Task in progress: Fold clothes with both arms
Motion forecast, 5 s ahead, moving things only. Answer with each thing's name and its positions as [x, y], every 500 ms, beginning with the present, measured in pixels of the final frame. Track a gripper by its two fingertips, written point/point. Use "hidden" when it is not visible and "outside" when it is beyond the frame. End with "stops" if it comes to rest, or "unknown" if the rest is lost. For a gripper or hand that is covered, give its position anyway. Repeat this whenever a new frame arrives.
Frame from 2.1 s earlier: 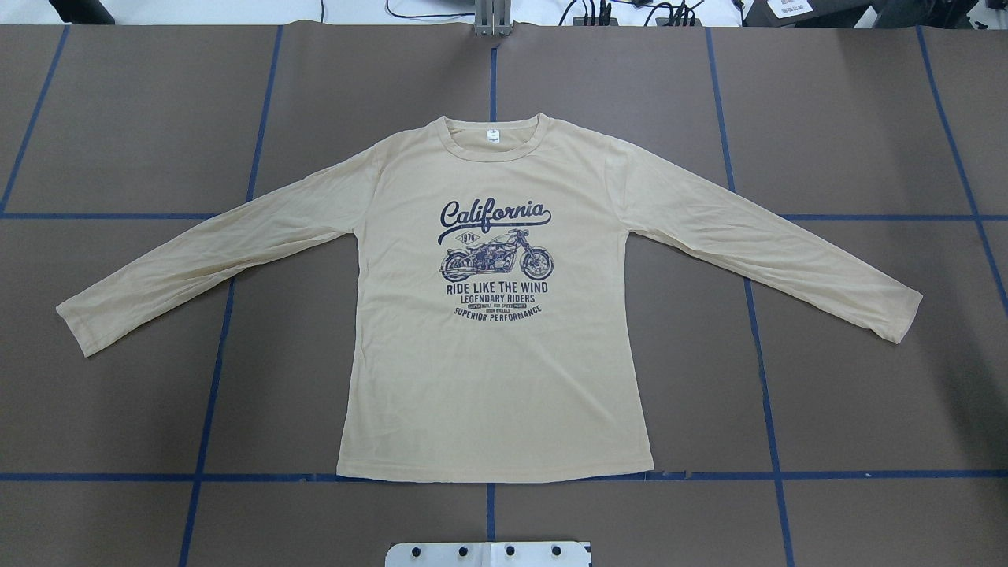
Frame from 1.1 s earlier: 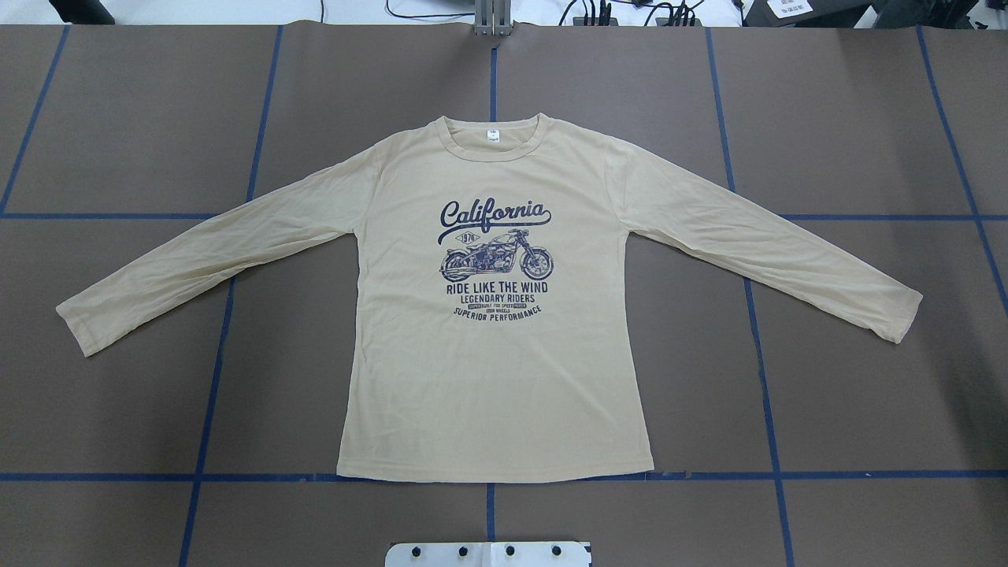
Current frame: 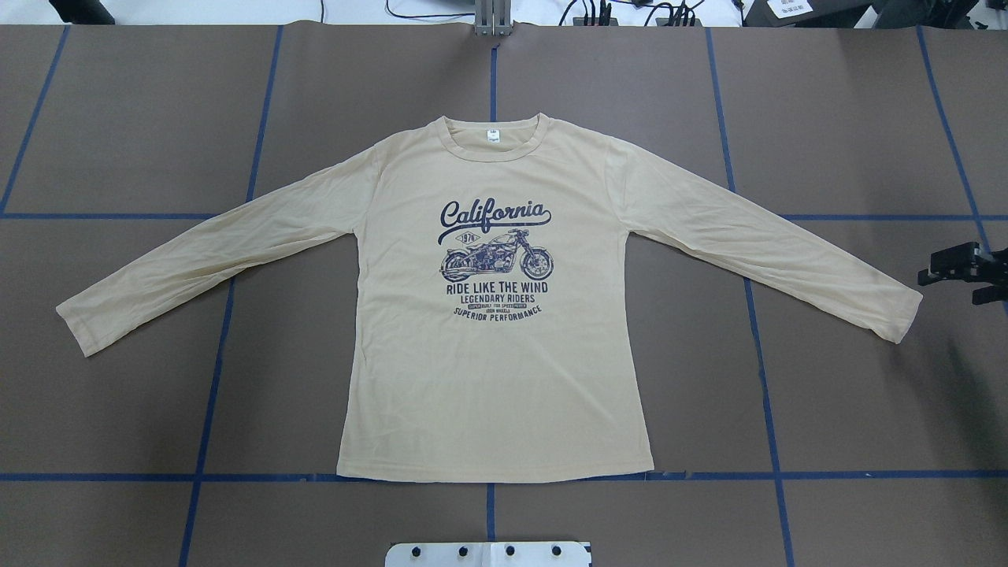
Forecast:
cream long-sleeve shirt: [491, 296] [491, 296] [491, 296] [491, 296] [491, 296] [491, 296] [491, 296] [490, 296] [483, 296] [463, 294] [447, 296]
robot's right gripper: [922, 281]/[974, 298] [898, 265]/[946, 286] [892, 273]/[939, 293] [889, 278]/[934, 297] [889, 282]/[932, 300] [890, 285]/[928, 301] [894, 288]/[924, 300] [904, 291]/[906, 292] [836, 244]/[837, 244] [595, 172]/[596, 173] [410, 157]/[411, 158]

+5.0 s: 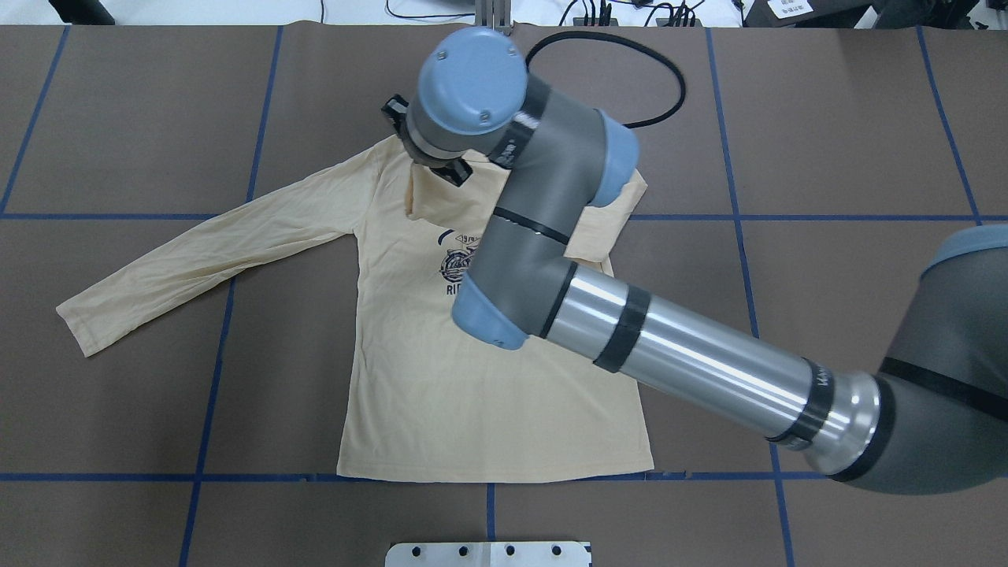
robot's left gripper: outside outside outside outside outside [3, 289]/[40, 307] [40, 296]/[67, 311] [50, 299]/[72, 311] [56, 305]/[75, 316] [63, 310]/[70, 315] [88, 308]/[88, 308]
robot's right gripper: [421, 156]/[422, 157] [359, 155]/[360, 156] [342, 118]/[351, 127] [322, 89]/[363, 134] [388, 115]/[427, 164] [418, 133]/[456, 179] [424, 149]/[463, 192] [425, 155]/[463, 198] [422, 156]/[462, 199] [421, 156]/[460, 199] [463, 163]/[501, 205]

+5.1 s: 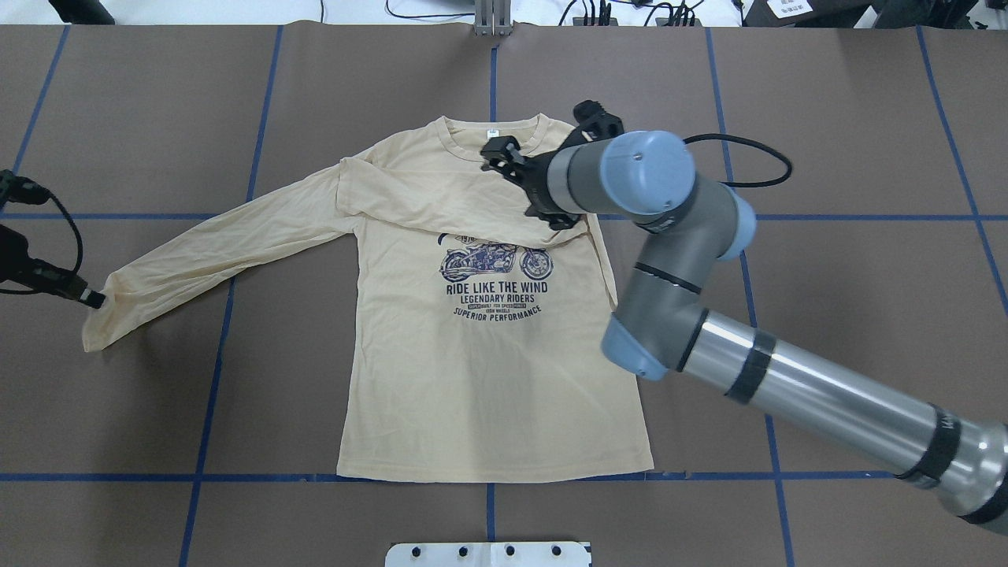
cream long-sleeve shirt: [447, 296] [464, 297] [480, 299] [490, 296] stops
robot's left gripper: [101, 303]/[102, 303] [232, 223]/[233, 222] [428, 158]/[429, 158] [568, 92]/[568, 91] [601, 93]/[601, 93] [599, 108]/[609, 97] [577, 137]/[614, 98] [466, 199]/[503, 165] [408, 202]/[445, 175] [391, 206]/[427, 179] [385, 208]/[421, 182]
robot's right gripper: [486, 167]/[525, 208] [631, 190]/[673, 219] [766, 216]/[811, 236] [787, 229]/[832, 247] [782, 230]/[827, 248] [772, 232]/[817, 250] [706, 235]/[747, 263] [644, 301]/[683, 342] [638, 392]/[673, 440] [636, 427]/[671, 476] [634, 444]/[667, 490]

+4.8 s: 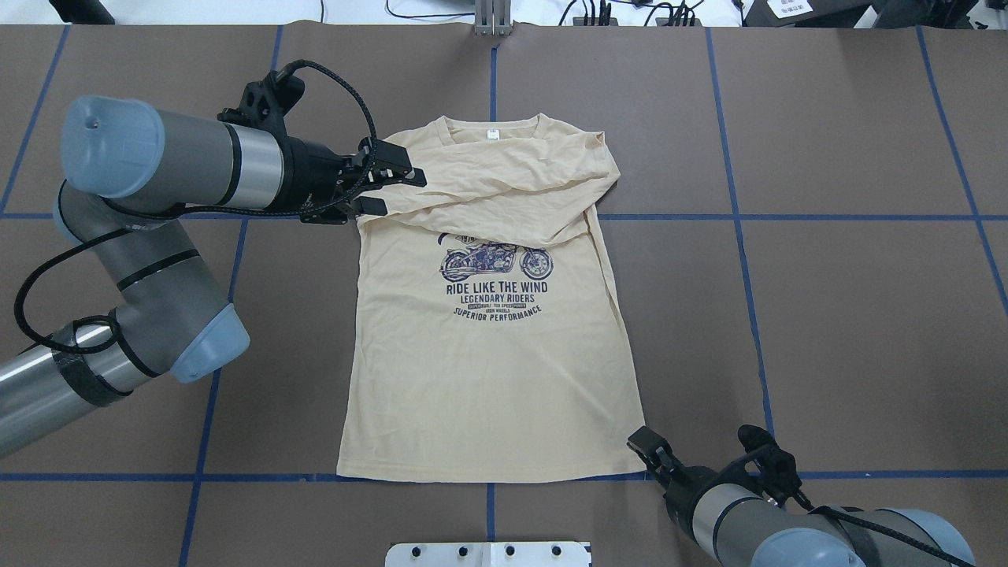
robot's left gripper: [388, 207]/[423, 180] [383, 209]/[419, 183] [383, 209]/[418, 183] [382, 209]/[417, 183] [379, 212]/[414, 185] [358, 279]/[396, 256] [348, 388]/[392, 371] [324, 438]/[367, 425] [316, 464]/[359, 450] [314, 480]/[359, 467] [319, 481]/[356, 470]
robot's right gripper: [635, 441]/[668, 489] [633, 444]/[665, 488] [637, 446]/[658, 476] [641, 451]/[654, 469] [647, 453]/[647, 453] [651, 469]/[651, 470] [652, 488]/[652, 489] stops

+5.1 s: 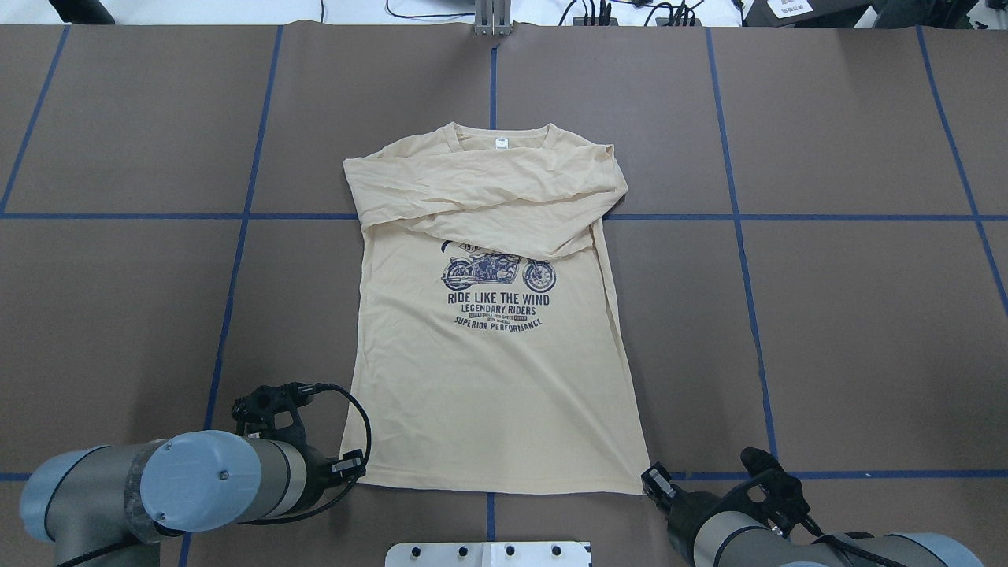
cream long-sleeve shirt: [491, 312] [491, 312] [491, 312] [491, 312] [492, 323] [494, 343] [490, 296] [487, 270] [485, 255] [484, 246] [484, 244]
robot's left gripper: [320, 481]/[355, 471] [329, 482]/[354, 475] [335, 483]/[357, 477] [344, 477]/[345, 477] [338, 498]/[339, 498] [339, 514]/[340, 514] [354, 388]/[355, 388] [342, 256]/[343, 256] [341, 208]/[342, 207] [343, 191]/[343, 190] [352, 186]/[353, 185]
robot's right gripper: [651, 486]/[651, 487] [651, 486]/[651, 487] [651, 486]/[651, 487] [652, 486]/[652, 487] [655, 496]/[655, 497] [672, 479]/[673, 480] [641, 350]/[641, 351] [627, 224]/[627, 224] [610, 164]/[610, 165] [613, 148]/[614, 148] [607, 145]/[607, 146]

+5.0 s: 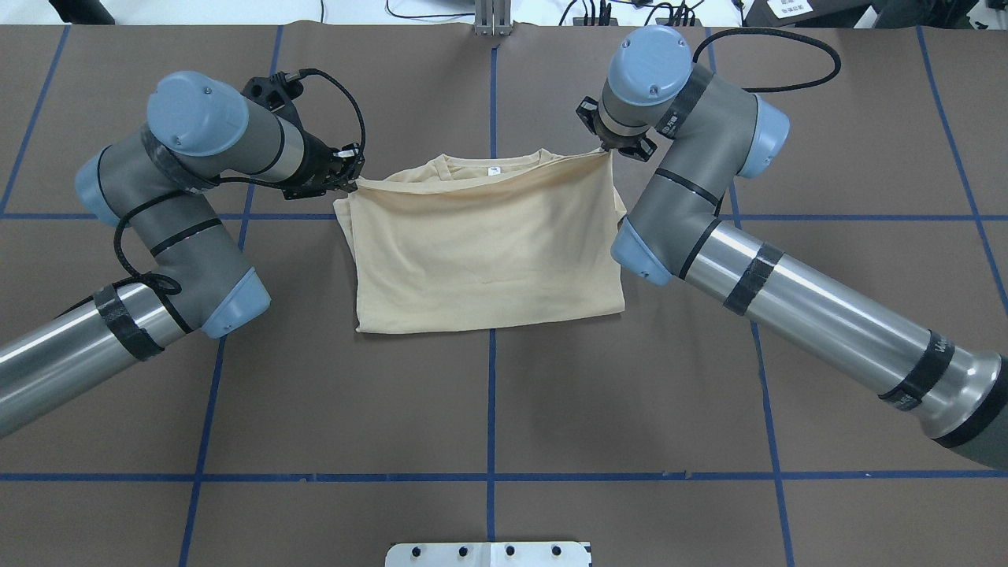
cream long-sleeve shirt: [484, 244] [484, 244] [484, 244] [484, 244] [484, 244] [484, 244] [484, 244] [497, 265] [530, 317] [563, 369] [583, 408]
robot's left gripper: [352, 186]/[353, 186] [340, 173]/[344, 171] [321, 155]/[342, 144] [312, 156]/[333, 144] [307, 162]/[328, 150] [309, 160]/[330, 148] [307, 161]/[329, 149] [308, 161]/[330, 148] [329, 149]/[351, 136] [352, 161]/[374, 146] [354, 209]/[396, 182]
robot's right gripper: [607, 145]/[608, 146] [596, 135]/[603, 141] [581, 93]/[621, 126] [596, 169]/[636, 213] [592, 235]/[624, 283] [601, 267]/[632, 313] [604, 274]/[629, 313] [613, 293]/[616, 298] [639, 328]/[640, 330] [660, 472]/[661, 473] [662, 561]/outside

